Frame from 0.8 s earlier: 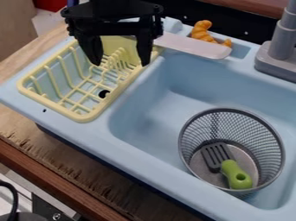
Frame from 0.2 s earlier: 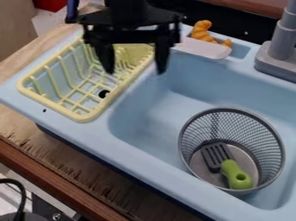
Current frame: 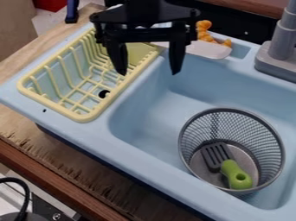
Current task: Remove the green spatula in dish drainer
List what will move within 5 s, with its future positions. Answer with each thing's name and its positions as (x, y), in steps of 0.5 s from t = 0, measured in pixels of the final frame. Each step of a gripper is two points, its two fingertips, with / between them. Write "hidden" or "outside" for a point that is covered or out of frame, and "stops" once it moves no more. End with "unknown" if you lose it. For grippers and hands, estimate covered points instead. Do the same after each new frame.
green-handled spatula: (226, 166) (226, 166) (226, 166) (226, 166) (226, 166) (226, 166) (226, 155) (226, 143) (227, 130) (204, 110) (166, 85)
black robot gripper: (123, 75)/(175, 74) (160, 94)/(217, 92) (196, 125)/(256, 116) (211, 167)/(265, 151) (216, 185)/(263, 166) (218, 186)/(262, 170) (220, 176)/(259, 161) (222, 162)/(254, 149) (224, 148)/(250, 137) (202, 127)/(225, 117) (165, 101)/(186, 92)

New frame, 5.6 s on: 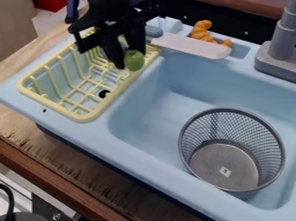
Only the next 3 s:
green-handled spatula: (120, 56) (101, 53) (105, 62) (111, 77) (112, 81) stops
black robot gripper: (121, 69)/(139, 61) (103, 64)/(118, 56) (108, 70)/(120, 59) (107, 78)/(124, 62) (104, 72)/(135, 53) (106, 63)/(149, 48) (123, 62)/(169, 64)

